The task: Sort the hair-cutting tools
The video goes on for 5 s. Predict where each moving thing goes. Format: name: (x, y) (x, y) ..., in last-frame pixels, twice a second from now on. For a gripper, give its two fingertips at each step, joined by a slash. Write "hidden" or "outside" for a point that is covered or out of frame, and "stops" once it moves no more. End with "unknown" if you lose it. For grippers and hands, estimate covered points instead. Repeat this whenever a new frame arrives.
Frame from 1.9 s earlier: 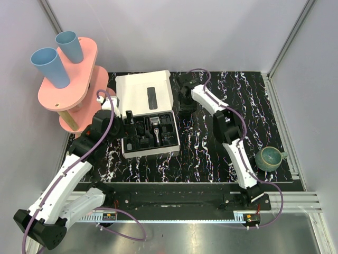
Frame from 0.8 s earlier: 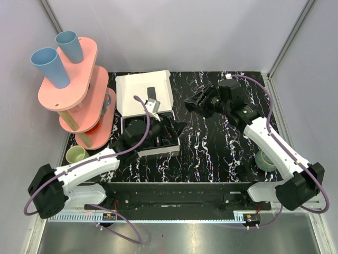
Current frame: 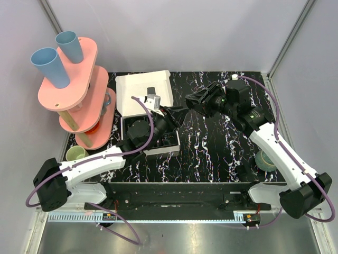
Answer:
black clipper comb guard: (190, 102) (190, 102) (190, 102) (179, 105) (167, 112) (163, 115) (164, 116) (165, 118) stops
robot's left gripper: (183, 106)/(188, 107) (188, 103)/(190, 104) (189, 101)/(189, 101) (185, 104)/(185, 104) (164, 109)/(164, 109) (165, 116)/(165, 116) (166, 116)/(166, 116) (165, 118)/(167, 117) (159, 119)/(166, 116) (161, 117)/(163, 116) (163, 119)/(165, 119)
robot's right gripper: (187, 97)/(191, 105) (187, 97)/(191, 105) (187, 96)/(191, 104) (189, 99)/(198, 113) (198, 107)/(210, 118) (200, 117)/(213, 129) (200, 119)/(214, 130) (200, 119)/(214, 130) (200, 119)/(214, 130) (201, 122)/(214, 132) (209, 128)/(223, 138)

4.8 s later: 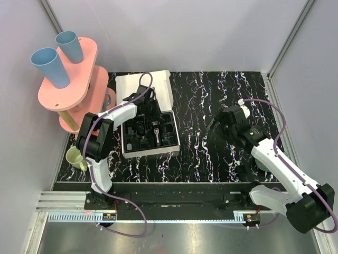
black clipper comb guard: (242, 171) (242, 171) (242, 171) (242, 171) (242, 171) (242, 170) (236, 160) (224, 145) (212, 132) (205, 126) (204, 124)
robot's left gripper: (162, 119)/(164, 119) (163, 119)/(165, 118) (145, 107)/(159, 104) (117, 129)/(136, 125) (112, 128)/(131, 124) (111, 128)/(130, 124) (111, 128)/(130, 124) (131, 130)/(147, 127) (173, 134)/(184, 136) (198, 125)/(207, 129) (203, 125)/(206, 126)
robot's right gripper: (206, 126)/(220, 136) (210, 131)/(226, 141) (220, 146)/(236, 158) (238, 153)/(249, 169) (239, 158)/(246, 174) (239, 160)/(244, 172) (236, 159)/(240, 166) (225, 140)/(228, 148) (207, 127)/(211, 134) (204, 122)/(207, 129) (203, 121)/(206, 128)

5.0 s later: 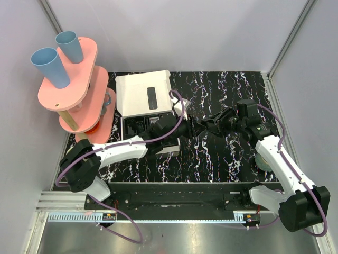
black clipper comb guard: (204, 124) (205, 124) (186, 125) (161, 133) (165, 140) (166, 139) (167, 139) stops
robot's left gripper: (203, 125)/(206, 126) (205, 123)/(205, 123) (184, 124)/(184, 124) (165, 135)/(165, 135) (169, 140)/(169, 140) (170, 139)/(170, 139) (165, 141)/(171, 139) (163, 137)/(165, 137) (164, 135)/(166, 135) (168, 135)/(170, 135) (169, 139)/(170, 139)
robot's right gripper: (203, 121)/(206, 128) (205, 118)/(209, 129) (206, 121)/(215, 136) (205, 125)/(215, 139) (205, 127)/(215, 141) (205, 128)/(215, 142) (205, 129)/(215, 142) (205, 130)/(215, 143) stops

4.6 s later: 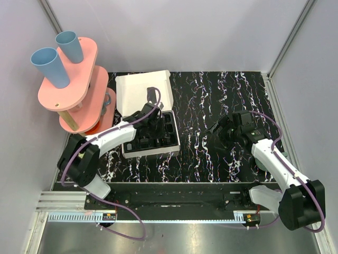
white hair clipper kit box: (147, 114) (147, 114) (147, 114) (147, 114) (147, 114) (149, 113) (157, 112) (168, 111) (171, 110) stops
black clipper comb guard: (165, 119) (166, 119) (166, 119) (166, 119) (166, 119) (167, 117) (174, 118) (185, 116) (187, 115) stops
black clipper comb guard: (168, 139) (169, 139) (170, 139) (170, 139) (170, 139) (171, 138) (177, 138) (186, 136) (189, 135) stops
robot's left gripper: (168, 137)/(170, 136) (169, 139)/(170, 139) (160, 131)/(171, 130) (125, 143)/(142, 137) (116, 152)/(133, 144) (127, 153)/(142, 149) (132, 151)/(146, 149) (141, 146)/(157, 146) (134, 121)/(150, 118) (129, 111)/(139, 106) (131, 108)/(139, 104)
robot's right gripper: (205, 132)/(215, 145) (205, 132)/(214, 145) (202, 133)/(214, 144) (183, 132)/(197, 136) (177, 140)/(187, 141) (177, 142)/(183, 143) (180, 145)/(186, 146) (189, 146)/(198, 147) (202, 115)/(213, 121) (210, 105)/(217, 111) (202, 99)/(208, 104)

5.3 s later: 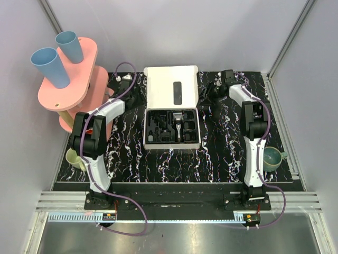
white hair clipper kit box: (172, 107) (171, 105) (171, 113) (171, 121) (171, 122) (170, 124) (170, 128) (170, 132) stops
robot's left gripper: (136, 105)/(146, 101) (135, 109)/(144, 106) (134, 109)/(143, 105) (134, 113)/(143, 109) (134, 117)/(143, 113) (134, 119)/(142, 115) (134, 125)/(142, 122) (120, 131)/(129, 125) (125, 122)/(136, 116) (135, 136)/(147, 132) (140, 144)/(152, 141)
robot's right gripper: (195, 99)/(200, 104) (193, 99)/(197, 105) (193, 93)/(197, 98) (197, 100)/(201, 105) (206, 106)/(212, 111) (198, 120)/(204, 124) (203, 119)/(210, 123) (197, 105)/(204, 108) (181, 136)/(188, 136) (191, 135)/(206, 136) (189, 143)/(203, 144)

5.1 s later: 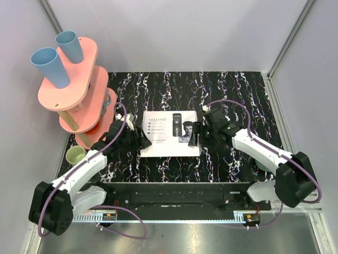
robot's left gripper: (141, 145)/(151, 143) (141, 147)/(150, 145) (139, 149)/(148, 147) (140, 149)/(147, 147) (139, 150)/(147, 148) (139, 151)/(146, 149) (139, 136)/(147, 134) (147, 141)/(153, 139) (149, 140)/(155, 138) (141, 107)/(155, 103) (146, 103)/(157, 100)
robot's right gripper: (189, 144)/(201, 146) (187, 146)/(198, 148) (188, 146)/(199, 149) (189, 147)/(200, 149) (190, 148)/(198, 150) (192, 150)/(199, 151) (191, 133)/(198, 134) (190, 140)/(196, 141) (190, 141)/(196, 142) (191, 139)/(201, 141) (191, 153)/(200, 155)

